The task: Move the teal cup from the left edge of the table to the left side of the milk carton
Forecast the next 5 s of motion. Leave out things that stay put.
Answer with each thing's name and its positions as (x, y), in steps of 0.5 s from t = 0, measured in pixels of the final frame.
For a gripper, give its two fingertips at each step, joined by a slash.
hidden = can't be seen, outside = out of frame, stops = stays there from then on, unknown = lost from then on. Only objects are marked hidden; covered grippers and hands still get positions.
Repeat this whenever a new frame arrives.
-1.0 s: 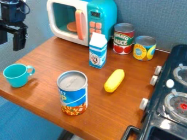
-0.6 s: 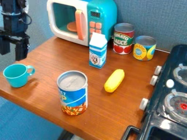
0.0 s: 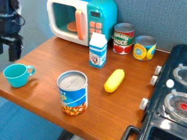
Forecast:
teal cup: (18, 75) (18, 75) (18, 75) (18, 75) (19, 74) (26, 59) (45, 47) (61, 52) (66, 56) (66, 58) (66, 58)
black robot gripper: (0, 54)/(14, 61) (0, 61)/(14, 67) (0, 65)/(12, 71) (1, 70)/(12, 74) (4, 71)/(11, 73) (12, 59)/(17, 60) (32, 49)/(37, 49) (49, 52)/(53, 52) (54, 56)/(58, 55) (49, 54)/(60, 55) (39, 51)/(56, 51)

